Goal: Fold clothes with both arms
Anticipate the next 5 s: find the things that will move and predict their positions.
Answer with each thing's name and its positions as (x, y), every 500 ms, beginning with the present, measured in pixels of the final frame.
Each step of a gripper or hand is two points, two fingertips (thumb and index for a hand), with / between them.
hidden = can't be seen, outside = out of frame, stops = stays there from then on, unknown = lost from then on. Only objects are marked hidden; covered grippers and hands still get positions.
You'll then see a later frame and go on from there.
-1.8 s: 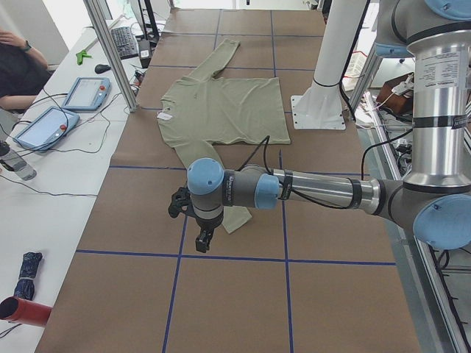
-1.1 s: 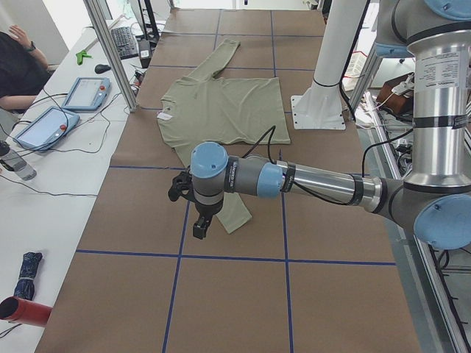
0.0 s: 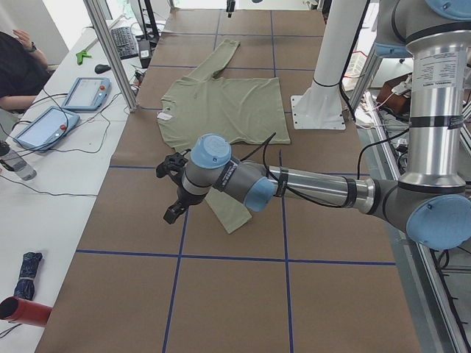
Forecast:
person's hand with wristwatch: (20, 31)/(13, 31) (14, 30)/(8, 31) (9, 29)/(3, 32) (8, 28)/(2, 34) (13, 29)/(6, 37) (22, 30)/(14, 38) (23, 32)/(16, 38) (12, 32)/(6, 36) (7, 33)/(2, 35) stops
robot's left gripper: (172, 220)/(191, 202) (173, 222)/(193, 204) (174, 222)/(194, 204) (176, 223)/(195, 205) (176, 224)/(196, 206) (176, 225)/(196, 207) (177, 226)/(196, 208) (177, 226)/(197, 208) (178, 227)/(197, 209) stops
robot's right gripper: (230, 19)/(228, 14) (227, 36)/(227, 32) (226, 41)/(226, 37) (227, 43)/(227, 39) (227, 44)/(227, 41) (225, 42)/(225, 42) (221, 34)/(221, 33) (213, 35)/(213, 35) (201, 60)/(201, 59) (196, 98)/(197, 98) (202, 114)/(202, 114)

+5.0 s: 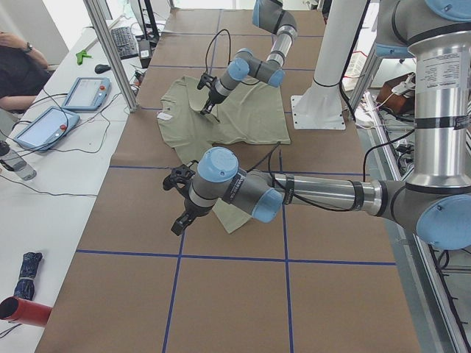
person's hand with wristwatch: (4, 33)/(0, 36) (4, 33)/(0, 36) (10, 33)/(6, 34) (22, 31)/(17, 31) (16, 30)/(11, 30) (10, 28)/(4, 30) (7, 27)/(0, 30) stops
robot's left gripper: (179, 231)/(198, 212) (179, 231)/(198, 212) (173, 225)/(192, 206) (171, 215)/(190, 198) (202, 215)/(217, 198) (222, 215)/(236, 200) (231, 218)/(246, 205) (236, 222)/(251, 210) (239, 222)/(250, 213) (242, 213)/(243, 213) (210, 182)/(211, 181)
robot's right gripper: (202, 114)/(202, 113) (199, 117)/(200, 115) (192, 115)/(198, 105) (180, 85)/(186, 75) (186, 46)/(187, 38) (203, 23)/(201, 16) (213, 20)/(211, 13) stops

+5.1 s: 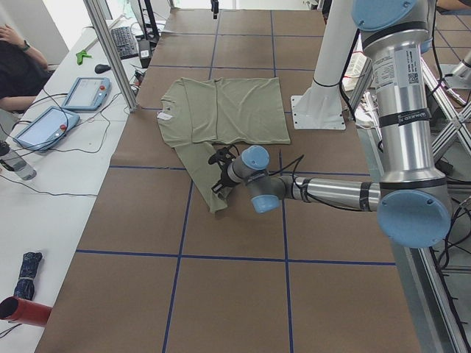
olive green long-sleeve shirt: (219, 124) (219, 119) (219, 114) (221, 113) stops
robot's left gripper: (203, 171)/(203, 171) (180, 119)/(181, 119) (183, 83)/(183, 83) (199, 73)/(199, 72) (213, 75)/(213, 75) (213, 75)/(217, 66) (198, 90)/(206, 78) (180, 112)/(192, 100) (173, 125)/(187, 113) stops
robot's right gripper: (217, 21)/(215, 14) (217, 21)/(215, 14) (216, 21)/(215, 14) (216, 20)/(214, 13) (216, 20)/(214, 13) (215, 21)/(213, 14) (207, 35)/(205, 28) (201, 62)/(200, 53) (200, 91)/(201, 80) (206, 100)/(206, 91) (207, 101)/(207, 93)

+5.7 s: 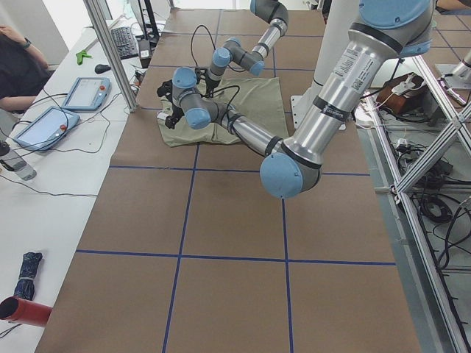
robot's left gripper: (173, 127)/(188, 116) (173, 126)/(188, 115) (174, 124)/(188, 113) (174, 125)/(189, 113) (183, 123)/(195, 109) (221, 123)/(227, 107) (258, 131)/(258, 114) (280, 138)/(277, 127) (284, 145)/(281, 135) (285, 144)/(283, 135) (285, 140)/(284, 138)
robot's right gripper: (207, 97)/(207, 97) (202, 89)/(202, 89) (202, 76)/(202, 76) (202, 76)/(202, 75) (208, 81)/(206, 72) (231, 69)/(232, 62) (258, 69)/(260, 64) (266, 69)/(269, 66) stops

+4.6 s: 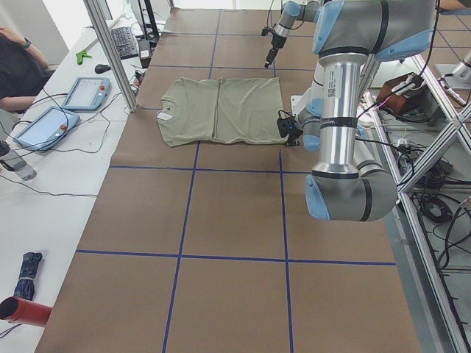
robot's left gripper: (285, 144)/(283, 136) (285, 140)/(285, 138) (284, 129)/(284, 129) (282, 119)/(282, 118) (282, 118)/(282, 118) (282, 119)/(282, 118) (282, 119)/(282, 118) (282, 118)/(282, 118) (292, 97)/(292, 97) (284, 83)/(284, 82) (245, 98)/(245, 97)
robot's right gripper: (266, 69)/(269, 65) (266, 70)/(269, 66) (267, 73)/(270, 70) (269, 78)/(272, 75) (273, 80)/(276, 77) (275, 81)/(277, 78) (275, 81)/(276, 79) (275, 79)/(275, 79) (279, 59)/(279, 59) (271, 45)/(271, 45) (239, 58)/(240, 58)

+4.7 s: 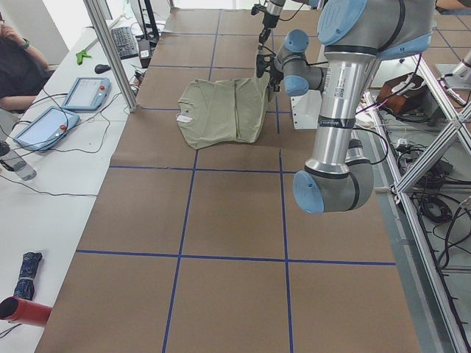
olive green long-sleeve shirt: (226, 110) (222, 110) (217, 111) (213, 112) (213, 112) (213, 113) (213, 113) (213, 113) (213, 113) (211, 115) (208, 118)
robot's left gripper: (268, 88)/(268, 87) (231, 101)/(231, 100) (204, 114)/(204, 113) (190, 137)/(190, 137) (188, 140)/(188, 140) (190, 136)/(193, 128) (215, 138)/(219, 124) (233, 144)/(236, 129) (239, 145)/(241, 132) (241, 141)/(242, 140) (230, 147)/(230, 147)
robot's right gripper: (259, 51)/(259, 51) (231, 57)/(231, 56) (209, 62)/(210, 62) (197, 72)/(197, 71) (194, 71)/(194, 71) (194, 75)/(197, 70) stops

